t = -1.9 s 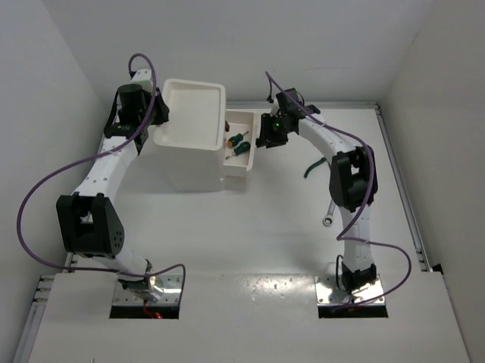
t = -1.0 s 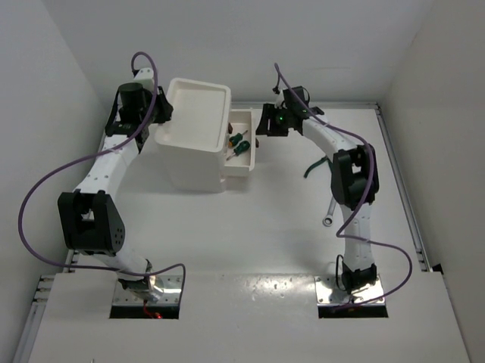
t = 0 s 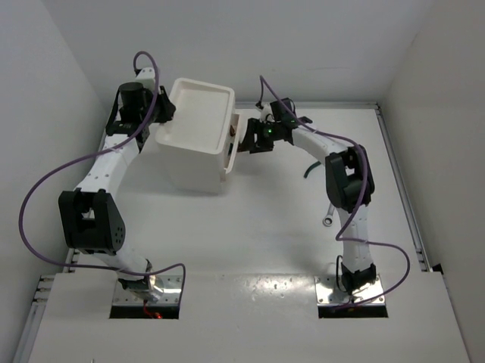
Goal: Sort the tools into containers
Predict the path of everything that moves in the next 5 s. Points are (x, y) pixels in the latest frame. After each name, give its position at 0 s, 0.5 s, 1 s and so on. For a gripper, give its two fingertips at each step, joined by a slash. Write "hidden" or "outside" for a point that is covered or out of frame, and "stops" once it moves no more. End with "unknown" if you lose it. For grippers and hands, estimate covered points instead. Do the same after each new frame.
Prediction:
white bottom drawer: (211, 157) (211, 157) (213, 155) (214, 153) (213, 152) (213, 152) (213, 152) (214, 152) (219, 153) (236, 155) (246, 156)
robot's right gripper: (239, 151)/(249, 152) (230, 150)/(240, 153) (236, 146)/(247, 148) (246, 148)/(254, 149) (250, 155)/(255, 146) (235, 165)/(238, 152) (235, 156)/(238, 145) (236, 154)/(236, 154) (247, 152)/(247, 152) (266, 152)/(266, 152) (292, 151)/(292, 151)

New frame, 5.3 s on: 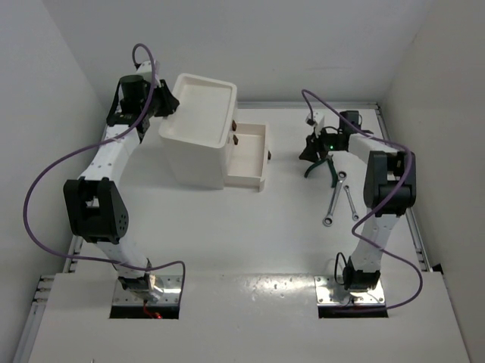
green-handled pliers: (324, 169) (324, 169) (324, 169) (324, 169) (324, 169) (322, 169) (322, 169) (321, 170) (279, 131) (267, 148) (250, 148)
robot's right gripper: (300, 157)/(303, 151) (309, 142)/(315, 138) (334, 154)/(344, 153) (331, 172)/(340, 171) (330, 170)/(338, 169) (328, 164)/(335, 162) (328, 170)/(333, 169) (328, 170)/(329, 170) (291, 124)/(292, 124) (276, 146)/(277, 146) (259, 144)/(260, 144)

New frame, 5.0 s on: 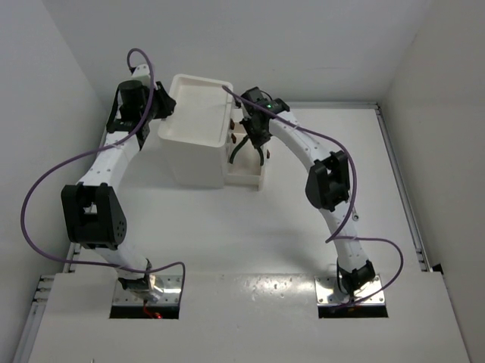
white drawer cabinet: (196, 131) (196, 131) (196, 131) (196, 131) (196, 131) (196, 131) (196, 131) (196, 131) (198, 131) (201, 131) (208, 131)
white bottom drawer: (246, 155) (246, 155) (246, 155) (246, 154) (246, 154) (241, 154) (225, 154) (215, 153) (214, 152) (216, 151) (218, 150)
green-handled pliers: (248, 147) (244, 149) (243, 156) (244, 155) (244, 155) (240, 155) (227, 154) hidden hidden hidden hidden
robot's left gripper: (172, 109)/(177, 108) (172, 109)/(176, 108) (171, 109)/(176, 108) (172, 109)/(177, 108) (172, 109)/(177, 108) (172, 109)/(177, 109) (172, 109)/(177, 109) (173, 109)/(178, 108) (174, 109)/(179, 108) (177, 109)/(182, 108) (180, 111)/(189, 109)
robot's right gripper: (258, 145)/(259, 144) (251, 147)/(252, 147) (242, 154)/(254, 151) (250, 135)/(257, 132) (299, 140)/(299, 140) (268, 161)/(268, 161) (248, 157)/(248, 157) (235, 158)/(235, 158) (245, 150)/(252, 151) (303, 133)/(314, 133) (342, 177)/(355, 175)

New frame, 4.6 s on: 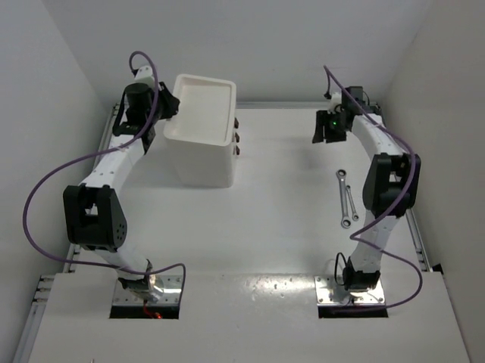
white drawer cabinet: (202, 131) (211, 132) (216, 134) (203, 135) (194, 134) (204, 135) (212, 139) stops
white middle drawer: (214, 136) (217, 136) hidden (216, 138) (209, 136) (218, 138) (224, 143) stops
white bottom drawer: (216, 150) (218, 150) hidden (221, 152) (218, 149) (223, 152) (225, 158) stops
large silver wrench: (343, 199) (343, 199) (343, 199) (343, 199) (343, 199) (343, 199) (343, 199) (342, 199) (341, 198) (335, 182) (313, 145)
robot's left gripper: (178, 109)/(182, 108) (181, 114)/(193, 111) (178, 118)/(195, 112) (147, 122)/(164, 114) (162, 117)/(165, 116) (169, 116)/(173, 115) (183, 115)/(193, 113) (181, 96)/(201, 94) (171, 80)/(193, 77) (157, 106)/(179, 101) (154, 122)/(176, 116)
robot's right gripper: (314, 141)/(326, 141) (343, 184)/(356, 181) (340, 204)/(353, 203) (335, 199)/(345, 198) (336, 198)/(346, 198) (339, 201)/(351, 200) (340, 201)/(350, 201) (338, 201)/(347, 200) (338, 202)/(345, 202) (338, 199)/(339, 199) (316, 152)/(318, 152)

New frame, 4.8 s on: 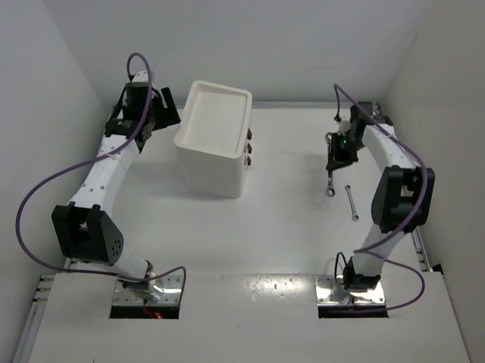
large silver wrench: (330, 165) (292, 120) (253, 95) (233, 104) (223, 116) (217, 123) stops
robot's left gripper: (154, 119)/(176, 114) (153, 125)/(175, 119) (151, 129)/(173, 123) (139, 133)/(164, 125) (131, 139)/(156, 129) (132, 139)/(157, 129) (133, 139)/(157, 129) (127, 145)/(153, 135) (127, 148)/(153, 139) (127, 151)/(153, 143) (128, 153)/(154, 144)
robot's right gripper: (329, 169)/(331, 169) (296, 125)/(297, 125) (250, 99)/(250, 100) (221, 113)/(222, 114) (221, 124)/(222, 124) (216, 115)/(224, 118) (235, 96)/(243, 97) (353, 171)/(362, 169) (355, 206)/(365, 203) (350, 204)/(359, 201) (350, 203)/(354, 202)

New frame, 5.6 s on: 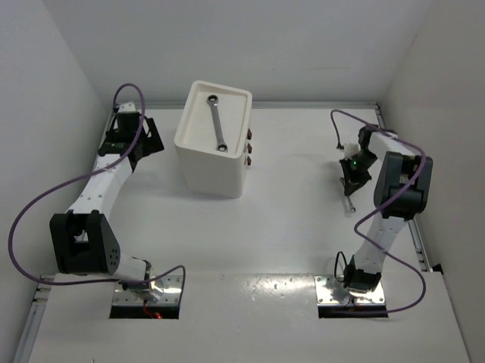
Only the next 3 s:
small silver wrench: (348, 194) (306, 123) (269, 113) (236, 111) (228, 119) stops
robot's left gripper: (129, 152)/(155, 144) (130, 152)/(156, 144) (129, 150)/(155, 142) (128, 149)/(154, 141) (127, 149)/(153, 142) (123, 149)/(151, 142) (120, 140)/(148, 135)
robot's right gripper: (347, 194)/(347, 194) (311, 127)/(311, 127) (253, 101)/(253, 101) (236, 110)/(236, 110) (229, 111)/(233, 114) (255, 93)/(262, 95) (347, 148)/(360, 149)

